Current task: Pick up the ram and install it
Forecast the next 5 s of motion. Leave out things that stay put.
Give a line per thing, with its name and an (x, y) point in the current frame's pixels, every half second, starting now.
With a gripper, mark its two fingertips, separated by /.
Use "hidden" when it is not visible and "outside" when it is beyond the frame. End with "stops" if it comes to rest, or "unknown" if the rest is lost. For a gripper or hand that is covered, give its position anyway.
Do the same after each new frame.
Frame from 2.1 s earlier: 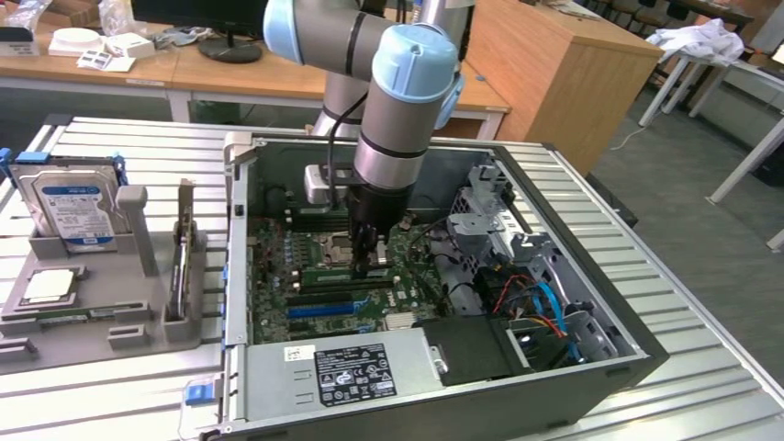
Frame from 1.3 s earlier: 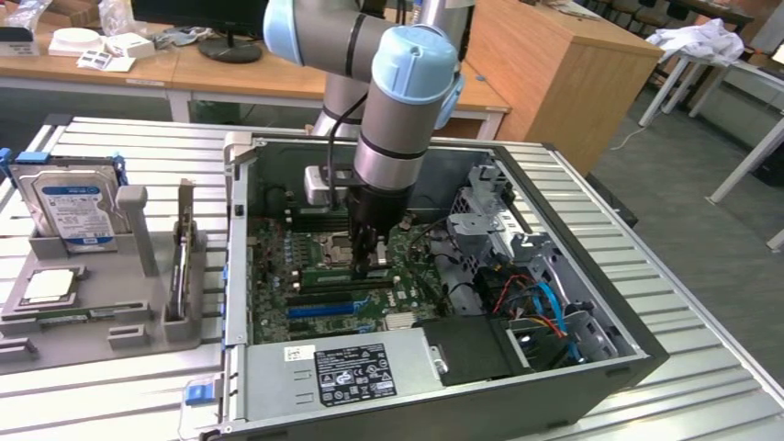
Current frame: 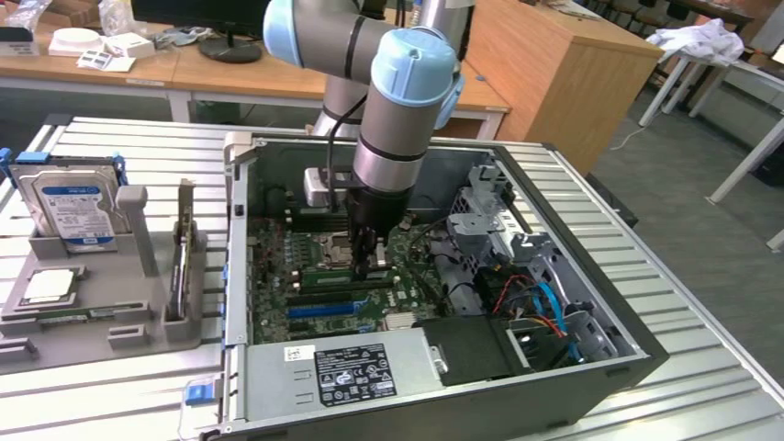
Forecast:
black robot gripper: (360, 279)/(359, 274) (360, 280)/(359, 274) (360, 281)/(358, 271) (361, 277)/(358, 265) (362, 269)/(360, 256) (363, 261)/(361, 248) (364, 252)/(362, 240) stops

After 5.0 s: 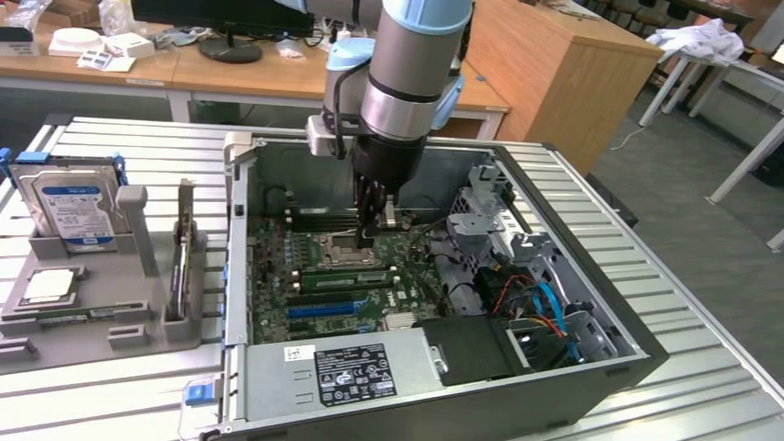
black robot gripper: (365, 246)/(364, 241) (375, 246)/(373, 241) (383, 247)/(382, 242) (389, 251)/(387, 247) (389, 256)/(387, 251) (388, 262)/(386, 257) (390, 266)/(389, 261) (390, 268)/(389, 263) (389, 270)/(388, 265) stops

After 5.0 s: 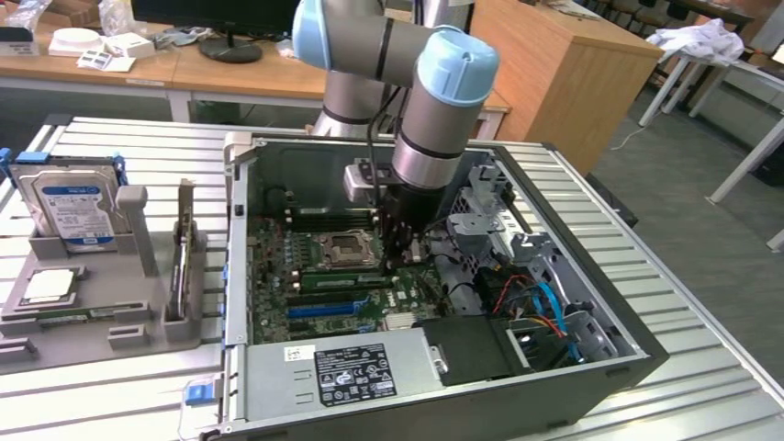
black robot gripper: (387, 274)/(386, 269) (382, 273)/(381, 268) (372, 271)/(370, 266) (355, 271)/(354, 266) (337, 272)/(336, 267) (322, 273)/(322, 268) (318, 276)/(318, 271) (318, 277)/(318, 272) (326, 276)/(326, 271) (342, 274)/(341, 269) (355, 268)/(353, 263)

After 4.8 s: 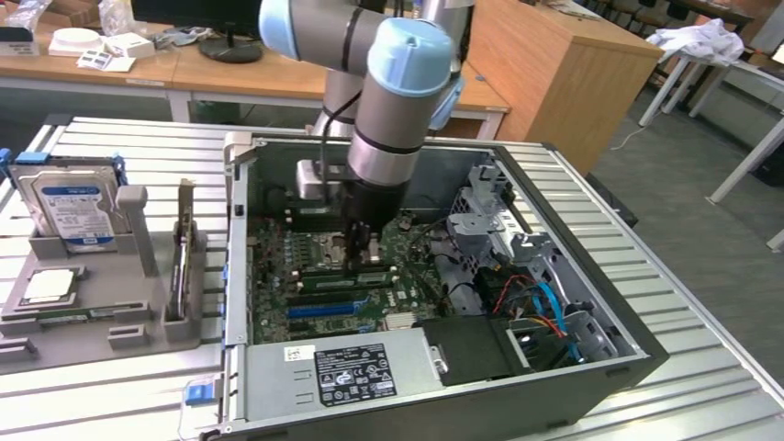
black robot gripper: (352, 273)/(350, 268) (359, 259)/(358, 254) (366, 245)/(365, 241) (374, 232)/(373, 227) (380, 220)/(379, 215) stops

